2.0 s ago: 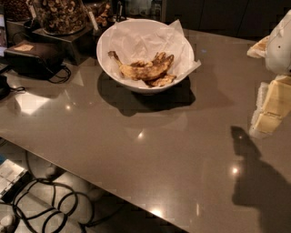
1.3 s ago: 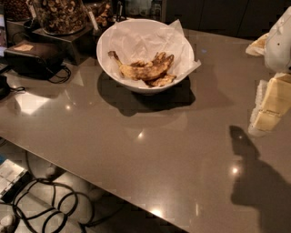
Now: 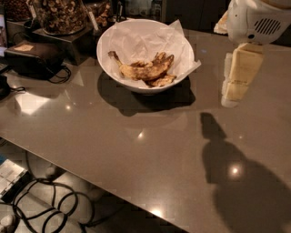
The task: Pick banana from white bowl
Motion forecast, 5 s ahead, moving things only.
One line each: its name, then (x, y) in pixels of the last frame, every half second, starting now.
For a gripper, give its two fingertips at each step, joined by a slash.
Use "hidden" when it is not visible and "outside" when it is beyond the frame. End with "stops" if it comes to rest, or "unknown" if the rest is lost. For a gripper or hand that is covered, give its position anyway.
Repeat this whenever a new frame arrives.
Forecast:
robot gripper: (229, 104)/(216, 30) (215, 95)/(201, 26) (196, 81)/(179, 19) (191, 79)/(176, 16) (181, 71)/(167, 12) (172, 64)/(162, 8) (167, 63)/(161, 13) (163, 64)/(159, 26) (161, 68)/(157, 35) (157, 72)/(155, 43) (155, 74)/(152, 48)

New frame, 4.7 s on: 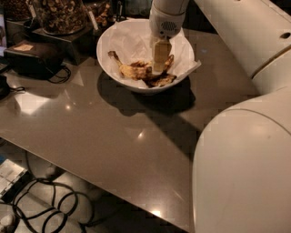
overripe spotted banana: (144, 71) (144, 71) (144, 71) (144, 71) (144, 71) (144, 70) (147, 68) (149, 63) (149, 59) (150, 57) (149, 61)
robot gripper: (156, 73)/(154, 46) (154, 75)/(152, 50) (151, 77)/(149, 54) (151, 82)/(149, 60) (151, 84)/(150, 62) (151, 82)/(150, 65) (153, 81)/(151, 66) (153, 77)/(153, 62) (154, 73)/(153, 58) (154, 72)/(154, 56) (154, 77)/(153, 60)

